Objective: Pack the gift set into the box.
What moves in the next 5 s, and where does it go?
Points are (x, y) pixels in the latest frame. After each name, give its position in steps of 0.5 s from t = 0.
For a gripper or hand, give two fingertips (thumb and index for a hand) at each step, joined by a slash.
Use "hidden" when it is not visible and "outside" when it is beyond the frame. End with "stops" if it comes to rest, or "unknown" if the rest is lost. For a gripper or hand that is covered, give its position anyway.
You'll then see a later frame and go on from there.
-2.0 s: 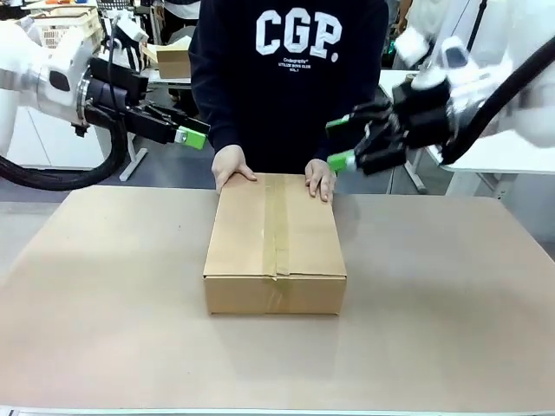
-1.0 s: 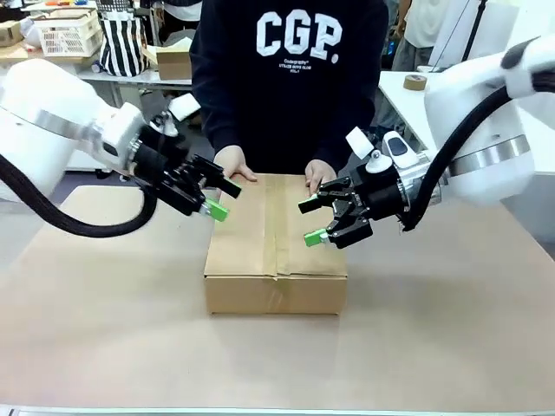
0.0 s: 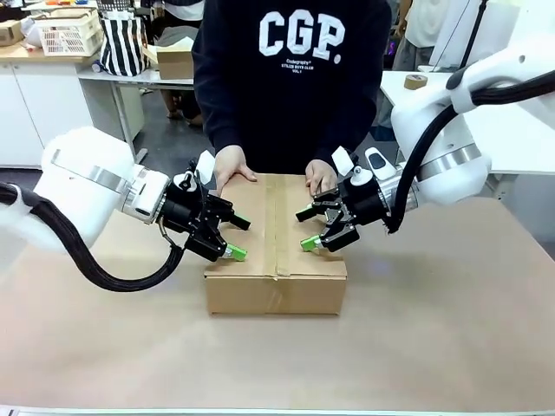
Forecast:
roll of brown packing tape: (416, 81) (416, 81) (416, 81) (416, 81) (416, 81) (416, 81) (416, 81) (416, 81) (417, 69) (385, 60) (325, 66)
hand on the left: (256, 180)/(219, 192) (256, 180)/(219, 192) (256, 180)/(219, 192) (255, 181)/(219, 192) (265, 179)/(236, 189) (290, 174)/(279, 180) (315, 168)/(323, 172) (307, 162)/(317, 166) (318, 158)/(318, 164) (330, 120)/(330, 132) (308, 49)/(320, 69)
hand on the right: (307, 185)/(312, 196) (307, 185)/(312, 196) (307, 185)/(312, 196) (307, 185)/(312, 196) (307, 185)/(312, 196) outside outside (408, 85)/(422, 79) (409, 69)/(418, 62) (384, 51)/(386, 52) (337, 58)/(330, 68)

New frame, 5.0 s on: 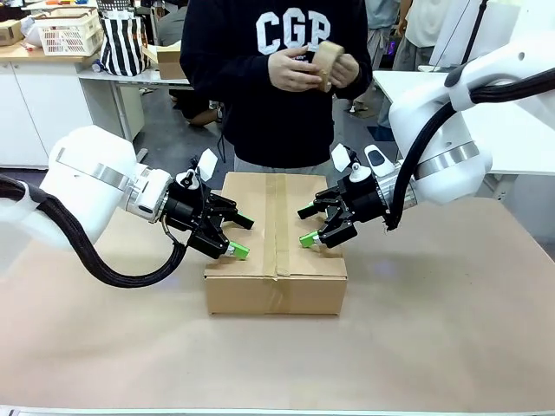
roll of brown packing tape: (325, 66) (324, 84) (304, 94) (293, 109) (280, 127) (281, 138) (280, 154) stops
hand on the left: (308, 49)/(320, 69) (316, 57)/(326, 67) (307, 67)/(313, 71) (299, 93)/(306, 98) (291, 125)/(300, 133) (286, 200)/(297, 212) (283, 284)/(294, 295) (283, 299)/(290, 313) (282, 300)/(274, 323) (294, 245)/(287, 274) (301, 203)/(299, 233)
hand on the right: (337, 58)/(330, 68) (330, 69)/(324, 81) (313, 81)/(308, 89) (298, 89)/(299, 105) (282, 102)/(291, 124) (276, 123)/(292, 138) (278, 149)/(292, 159) (279, 156)/(292, 166) (279, 158)/(292, 168) (277, 157)/(291, 168) (275, 152)/(289, 164)

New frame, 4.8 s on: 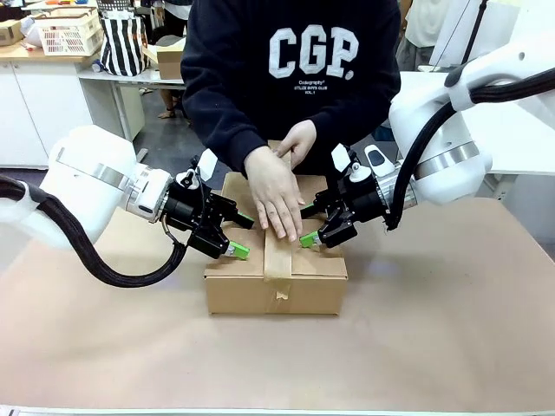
roll of brown packing tape: (279, 161) (278, 154) (277, 147) (276, 153) (277, 161) (277, 172) stops
hand on the left: (304, 204)/(300, 236) (298, 201)/(297, 229) (294, 200)/(294, 224) (294, 203)/(293, 226) (294, 208)/(293, 228) (290, 192)/(290, 211) (286, 171)/(287, 189) (290, 190)/(284, 212) (295, 209)/(280, 235) (295, 193)/(285, 218) (273, 169)/(278, 183)
hand on the right: (276, 156)/(290, 167) (274, 147)/(288, 160) (272, 140)/(285, 153) (271, 146)/(285, 157) (271, 156)/(285, 166) (273, 168)/(285, 175) (277, 166)/(285, 177) (277, 166)/(286, 176) (277, 166)/(286, 176) (279, 165)/(288, 175) (271, 166)/(286, 174)

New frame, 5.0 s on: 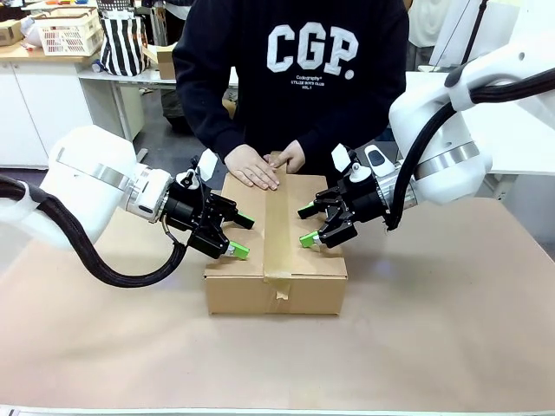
roll of brown packing tape: (278, 171) (279, 168) (294, 170) hidden hidden hidden hidden hidden hidden hidden hidden
hand on the left: (273, 169)/(278, 183) (274, 169)/(278, 184) (272, 173)/(279, 184) outside outside outside outside outside outside outside (223, 190)/(214, 199)
hand on the right: (271, 166)/(286, 174) (270, 159)/(285, 173) (287, 159)/(304, 175) outside outside outside outside outside outside outside (348, 193)/(358, 201)
robot's left gripper: (249, 254)/(255, 226) (249, 254)/(255, 226) (249, 254)/(255, 226) (249, 254)/(255, 226) (249, 254)/(255, 226) (249, 254)/(255, 226) (249, 254)/(255, 226) (249, 254)/(255, 226) (249, 254)/(255, 226) (216, 207)/(221, 178) (184, 188)/(188, 155)
robot's right gripper: (298, 218)/(300, 242) (298, 218)/(300, 242) (298, 218)/(300, 242) (298, 218)/(300, 242) (298, 218)/(300, 242) (298, 218)/(300, 242) (298, 218)/(300, 242) (298, 218)/(300, 242) (297, 217)/(300, 241) (337, 157)/(344, 179) (381, 158)/(387, 181)

